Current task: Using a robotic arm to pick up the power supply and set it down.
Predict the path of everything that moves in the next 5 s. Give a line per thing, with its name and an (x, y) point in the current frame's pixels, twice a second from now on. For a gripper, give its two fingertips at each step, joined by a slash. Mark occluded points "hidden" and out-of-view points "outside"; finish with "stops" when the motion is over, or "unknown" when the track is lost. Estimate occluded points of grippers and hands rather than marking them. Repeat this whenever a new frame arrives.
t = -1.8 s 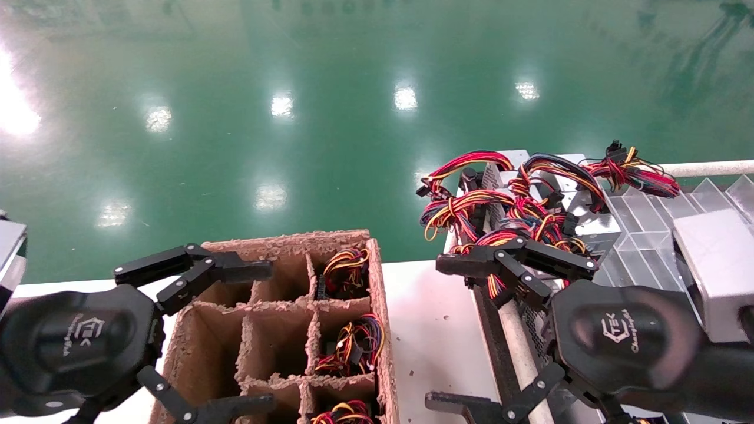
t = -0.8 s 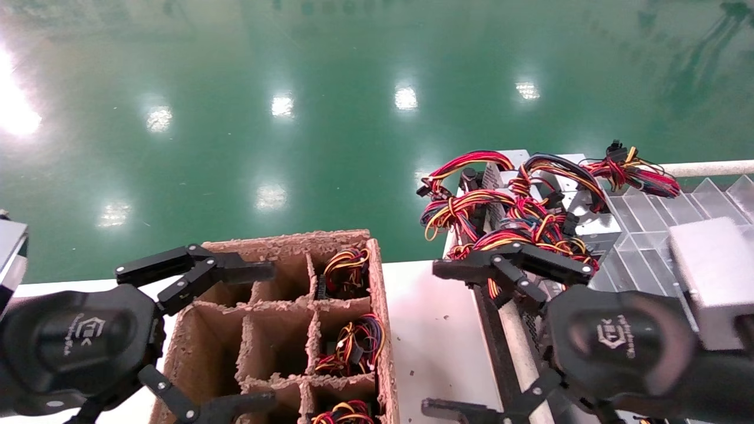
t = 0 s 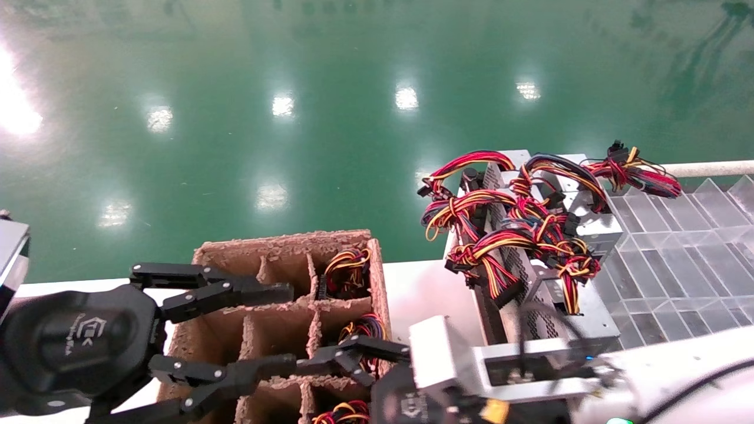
robot's left gripper: (287, 374)/(285, 292) (295, 346)/(294, 314) (296, 333)/(295, 325) stops
robot's right gripper: outside/(321, 399) outside outside outside outside outside outside outside outside outside outside

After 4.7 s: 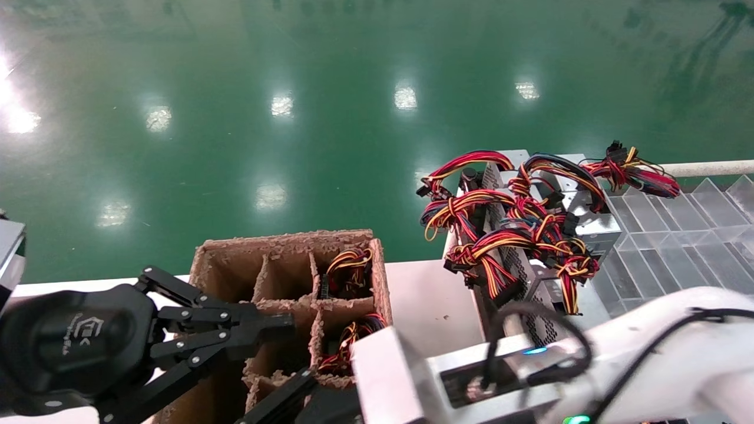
gray power supply with colored cables: hidden hidden hidden (436, 343) (592, 313) (695, 279) (734, 294) (700, 277) (644, 267) (651, 287) (688, 304)
robot's right gripper: outside outside (246, 353)/(248, 332) (436, 285)/(435, 268) (673, 197)/(672, 183) outside outside outside (702, 184)/(704, 177) (713, 218)/(715, 211) (742, 212)/(744, 206)

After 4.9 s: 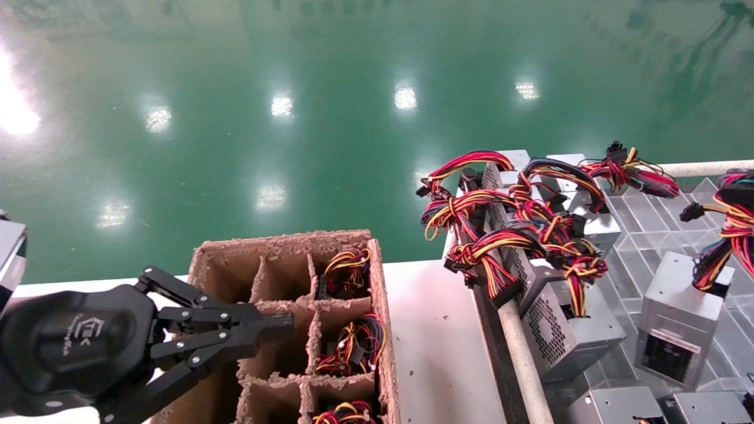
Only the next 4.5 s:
gray power supply with colored cables: (689, 304) (681, 304) (634, 318) (663, 324) (657, 323) stops
robot's right gripper: (747, 209)/(749, 203) (690, 233)/(691, 226) (666, 252)/(666, 245) (740, 255)/(740, 248) outside outside (733, 254)/(736, 206) (632, 296)/(627, 219) (541, 343)/(532, 251) (477, 386)/(472, 282)

